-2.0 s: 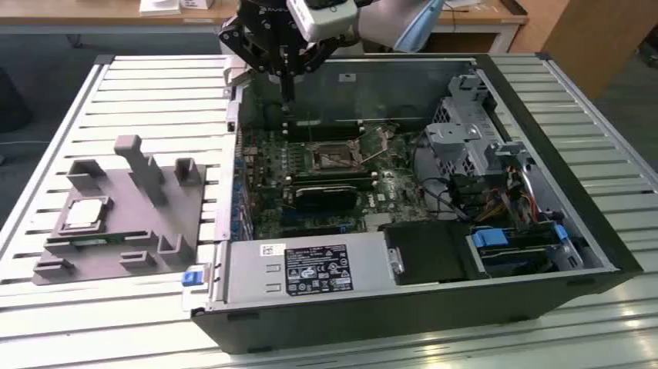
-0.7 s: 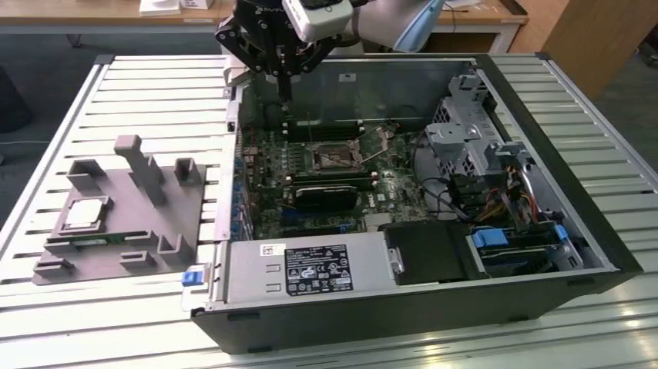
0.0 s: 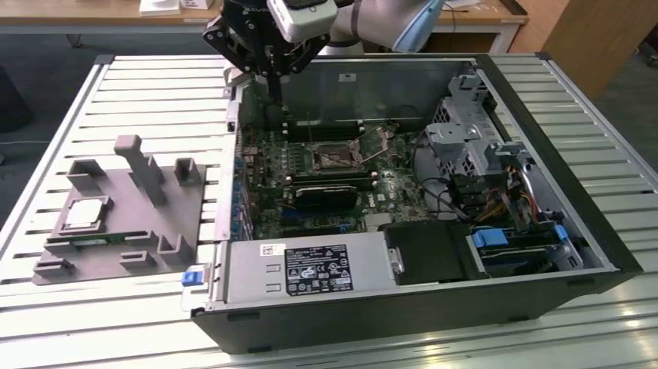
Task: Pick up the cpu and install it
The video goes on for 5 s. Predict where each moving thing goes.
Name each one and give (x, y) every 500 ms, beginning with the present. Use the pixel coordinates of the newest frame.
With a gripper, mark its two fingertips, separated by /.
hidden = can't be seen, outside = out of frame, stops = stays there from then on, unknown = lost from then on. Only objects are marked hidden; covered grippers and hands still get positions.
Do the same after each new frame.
gripper: (278, 124)/(278, 124) (274, 125)/(273, 125) (270, 125)/(270, 125) (267, 126)/(266, 126) (264, 126)/(263, 126) (261, 126)/(261, 126) (259, 127)/(258, 127) (256, 127)/(256, 127) (254, 128)/(253, 128) stops

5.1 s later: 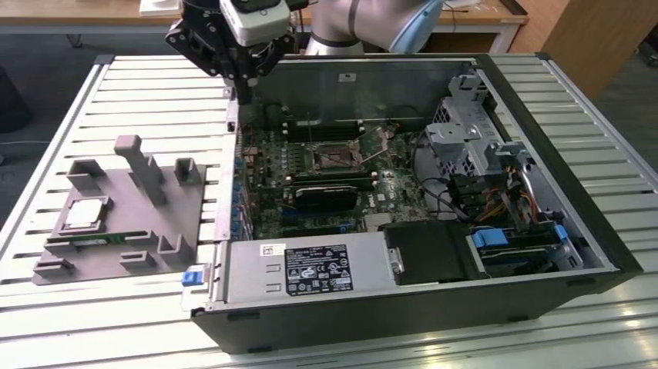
gripper: (249, 128)/(248, 128) (246, 129)/(246, 129) (244, 129)/(244, 129) (242, 129)/(242, 129) (240, 129)/(240, 129) (238, 130)/(238, 130) (237, 130)/(236, 130) (235, 130)/(234, 130) (233, 131)/(232, 131) stops

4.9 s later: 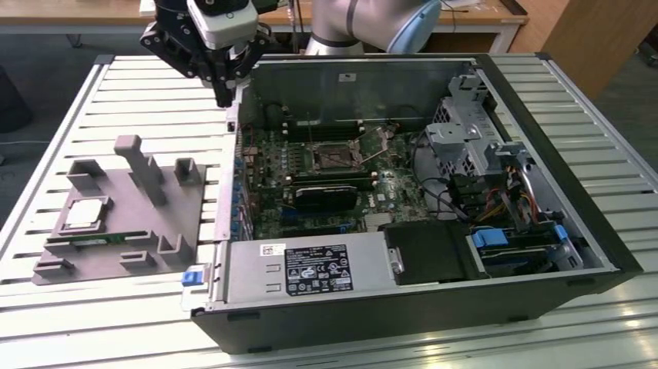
gripper: (229, 131)/(229, 131) (227, 131)/(227, 131) (226, 132)/(225, 132) (224, 132)/(223, 132) (222, 132)/(221, 132) (220, 133)/(219, 133) (217, 133)/(217, 133) (215, 133)/(214, 133) (212, 134)/(212, 134) stops

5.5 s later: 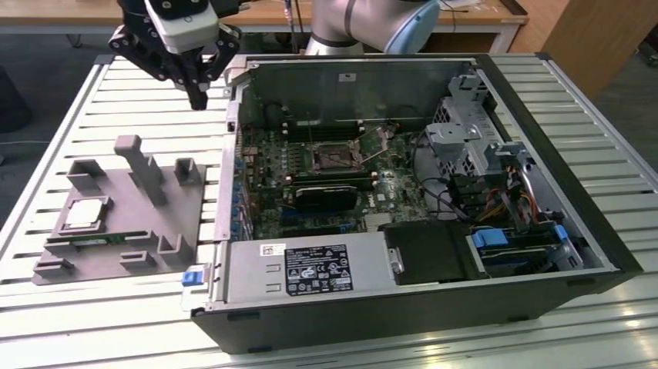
gripper: (205, 135)/(204, 135) (202, 135)/(202, 135) (200, 135)/(199, 135) (197, 136)/(196, 136) (194, 136)/(194, 136) (192, 136)/(191, 136) (189, 137)/(188, 137) (186, 137)/(186, 137) (183, 138)/(183, 138) (181, 138)/(180, 138) (178, 138)/(177, 138)

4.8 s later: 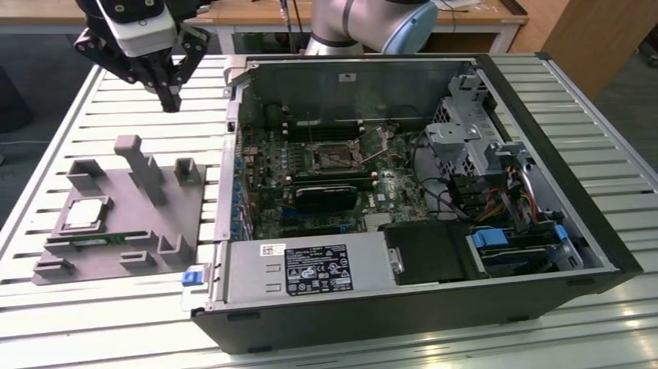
gripper: (179, 138)/(179, 138) (176, 139)/(176, 139) (174, 139)/(173, 139) (171, 140)/(170, 140) (164, 141)/(163, 141) (157, 142)/(157, 142) (152, 143)/(151, 143) (147, 144)/(147, 144) (144, 145)/(143, 145) stops

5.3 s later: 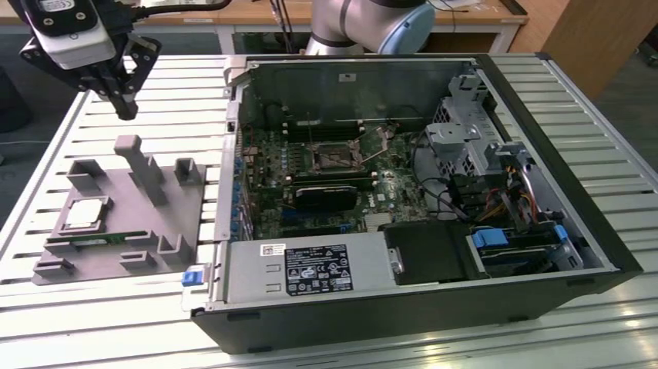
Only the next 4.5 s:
gripper: (137, 147)/(137, 147) (134, 148)/(134, 148) (131, 148)/(131, 148) (129, 149)/(128, 149) (127, 149)/(126, 149) (122, 150)/(121, 150) (114, 151)/(113, 151) (103, 153)/(103, 153) (91, 156)/(90, 156) (73, 159)/(73, 159)

